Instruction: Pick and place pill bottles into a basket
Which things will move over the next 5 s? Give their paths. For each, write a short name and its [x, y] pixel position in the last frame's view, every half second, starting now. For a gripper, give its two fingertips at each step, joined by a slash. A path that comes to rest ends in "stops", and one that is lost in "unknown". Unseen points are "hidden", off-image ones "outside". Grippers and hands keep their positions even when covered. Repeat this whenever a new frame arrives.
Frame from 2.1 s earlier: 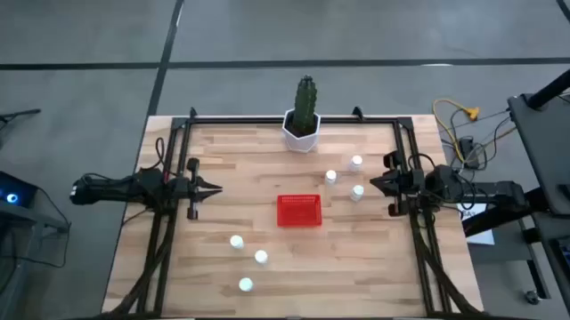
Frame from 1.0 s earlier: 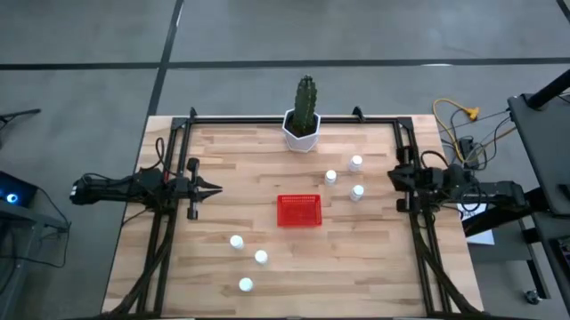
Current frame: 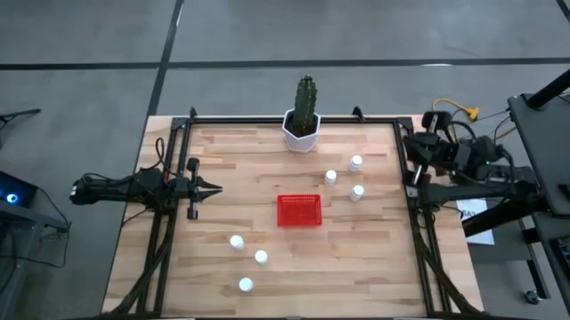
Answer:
robot's right gripper: [402, 136]/[402, 136] [408, 102]/[408, 102] [389, 96]/[389, 96] [367, 119]/[367, 119] [359, 143]/[359, 143] [361, 157]/[361, 157] [356, 172]/[356, 172] [360, 179]/[360, 179] [361, 183]/[361, 183] [356, 182]/[356, 182] [357, 188]/[357, 183]

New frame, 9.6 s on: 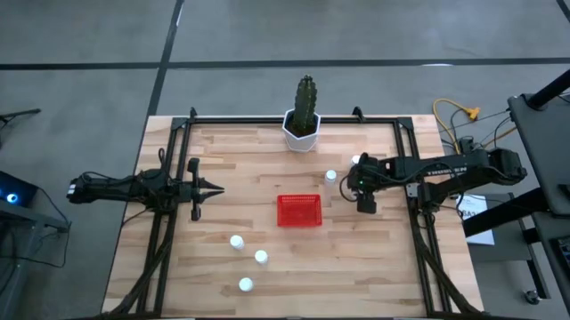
white pill bottle: [357, 193] hidden hidden hidden hidden [345, 186] [342, 185] [334, 191] [318, 195] [312, 199] [310, 201]
robot's right gripper: [354, 195]/[355, 183] [355, 198]/[355, 187] [355, 200]/[356, 189] [355, 200]/[355, 189] [354, 198]/[354, 189] [353, 192]/[353, 183] [336, 194]/[335, 185] [324, 196]/[323, 187] [318, 197]/[317, 188] [314, 203]/[313, 193] [313, 204]/[312, 195]

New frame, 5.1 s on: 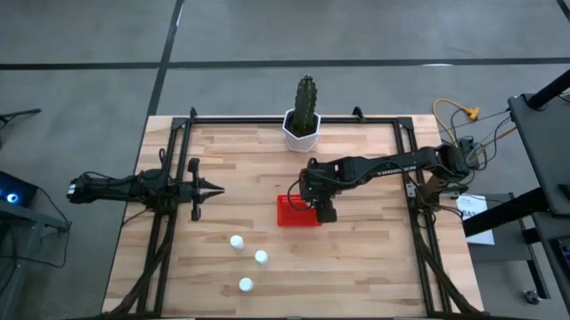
robot's right gripper: [313, 204]/[312, 195] [312, 206]/[311, 196] [310, 209]/[309, 201] [312, 208]/[311, 199] [314, 207]/[312, 196] [313, 207]/[312, 196] [314, 207]/[312, 196] [314, 206]/[312, 194] [316, 204]/[314, 192] [318, 200]/[316, 187] [322, 189]/[321, 177]

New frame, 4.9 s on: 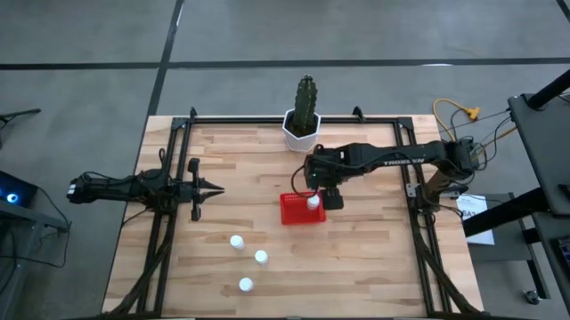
white pill bottle: hidden hidden [330, 178] [330, 178] [330, 178] [330, 178] [330, 178] [330, 175] [326, 185] [319, 204] [317, 210]
robot's right gripper: [321, 191]/[319, 179] [324, 184]/[323, 172] [327, 187]/[325, 169] [333, 184]/[330, 166] [330, 181]/[328, 164] [330, 185]/[328, 169] [330, 186]/[328, 171] [330, 180]/[329, 173] [326, 183]/[325, 176] [322, 207]/[319, 199] [319, 213]/[316, 205]

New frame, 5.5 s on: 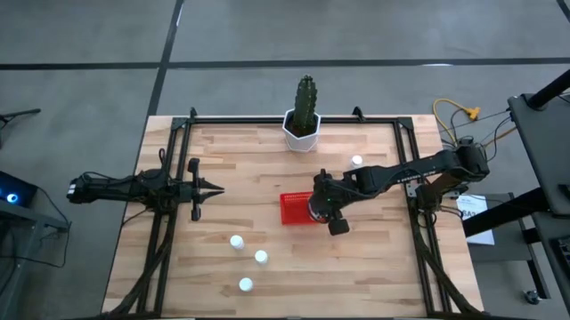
robot's right gripper: [317, 217]/[315, 209] [318, 218]/[316, 210] [316, 219]/[313, 211] [317, 221]/[314, 213] [316, 222]/[312, 210] [310, 217]/[306, 207] [309, 216]/[305, 206] [316, 216]/[312, 206] [309, 210]/[306, 199] [321, 182]/[321, 171] [342, 168]/[343, 158]

